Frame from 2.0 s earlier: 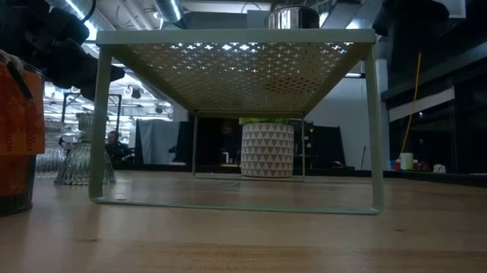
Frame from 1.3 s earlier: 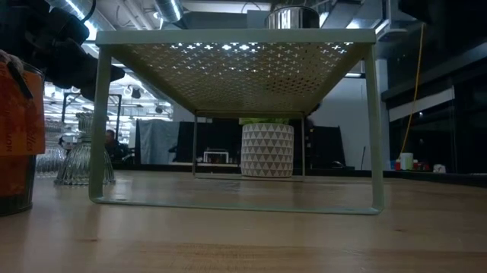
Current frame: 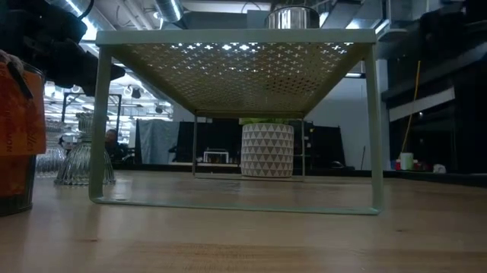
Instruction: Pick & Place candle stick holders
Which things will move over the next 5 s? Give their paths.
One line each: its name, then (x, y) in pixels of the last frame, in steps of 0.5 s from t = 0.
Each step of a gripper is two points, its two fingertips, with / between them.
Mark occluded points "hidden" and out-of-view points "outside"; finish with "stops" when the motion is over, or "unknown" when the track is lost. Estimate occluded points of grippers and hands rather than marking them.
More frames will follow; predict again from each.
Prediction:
robot's left gripper: (123, 71)/(123, 71) (123, 70)/(123, 70) (123, 69)/(123, 69) (126, 67)/(126, 67) (118, 25)/(117, 25) (130, 3)/outside outside outside outside outside outside
robot's right gripper: outside/(442, 16) (418, 44)/(368, 58) (399, 59)/(363, 69) (383, 97)/(363, 99) (387, 104)/(365, 105) stops

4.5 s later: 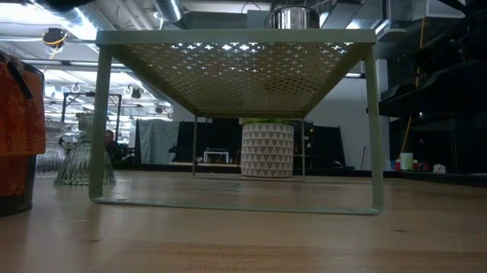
robot's left gripper: outside outside (15, 65)/outside (31, 65)/(16, 29) (18, 68)/outside outside outside outside (29, 89)/outside (17, 91)/outside (11, 83)/outside

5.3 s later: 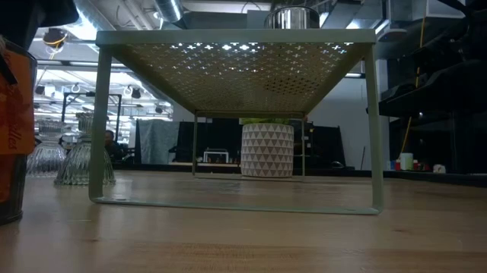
glass jar candle with orange label: (7, 133) (7, 133) (3, 128) (1, 118) hidden hidden hidden hidden hidden hidden hidden
robot's left gripper: (16, 54)/outside (7, 84)/outside outside outside outside outside outside outside outside outside outside

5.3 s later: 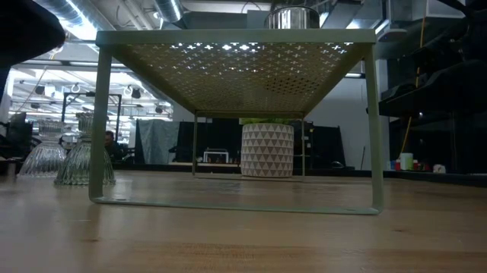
glass jar candle with orange label: hidden hidden hidden hidden (11, 11) (68, 3) (128, 5) (165, 12) (188, 28) (202, 38) (208, 44)
robot's left gripper: outside outside outside outside outside outside (164, 26)/outside (185, 40)/(175, 13) (209, 47)/(198, 20) (222, 61)/(212, 39) (227, 62)/(218, 40)

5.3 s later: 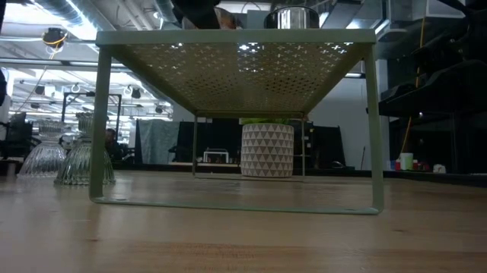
robot's left gripper: (231, 64)/(222, 43) (231, 68)/(224, 47) (231, 68)/(225, 48) (231, 68)/(225, 48) (231, 68)/(225, 48) (233, 67)/(227, 47) (235, 66)/(227, 46) (240, 59)/(233, 38) (236, 49)/(233, 27) (220, 24)/(221, 1) (184, 33)/(188, 10)

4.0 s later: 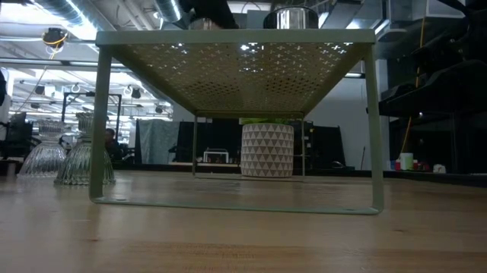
robot's left gripper: (236, 49)/(233, 27) (220, 24)/(221, 1) (184, 33)/(188, 10) (143, 40)/(151, 13) (143, 39)/(148, 11) (146, 40)/(156, 12) (129, 25)/(125, 6) (123, 13)/outside (91, 74)/(67, 78) (93, 106)/(71, 114) (96, 130)/(79, 138)

